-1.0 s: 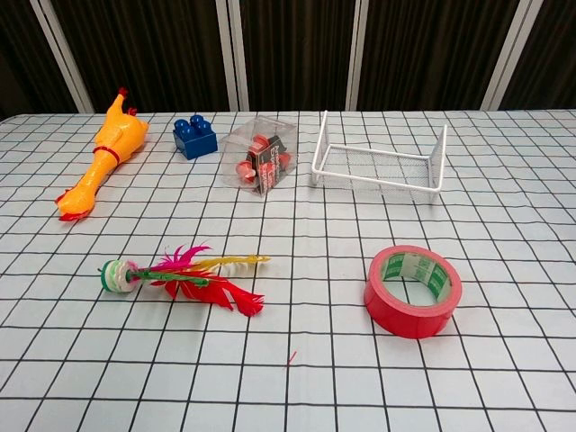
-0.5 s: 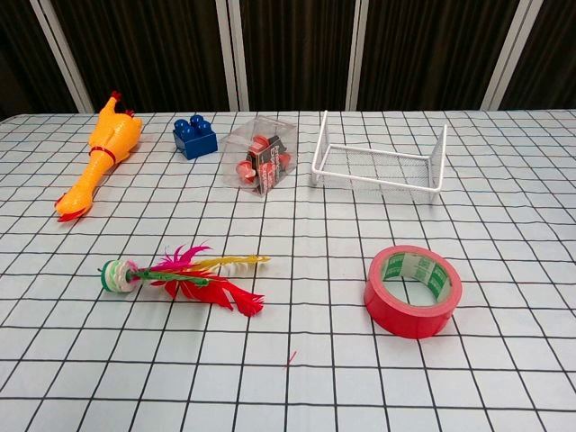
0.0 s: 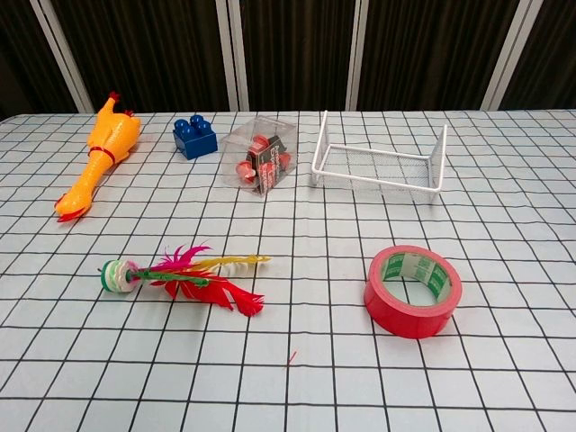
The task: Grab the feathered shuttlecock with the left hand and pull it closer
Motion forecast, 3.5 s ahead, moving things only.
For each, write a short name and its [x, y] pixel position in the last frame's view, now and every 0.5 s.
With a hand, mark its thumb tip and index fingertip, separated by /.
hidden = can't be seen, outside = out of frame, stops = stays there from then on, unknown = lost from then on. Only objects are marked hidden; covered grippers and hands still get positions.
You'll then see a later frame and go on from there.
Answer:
colorful feathered shuttlecock: [183, 279] [183, 279] [183, 279] [184, 280] [175, 253] [94, 222] [96, 230] [74, 241]
left robot hand: outside [91, 275]/[120, 228] [192, 289]/[204, 268] [193, 282]/[195, 274] [160, 236]/[160, 226] [72, 211]/[84, 194] [72, 220]/[84, 200] outside

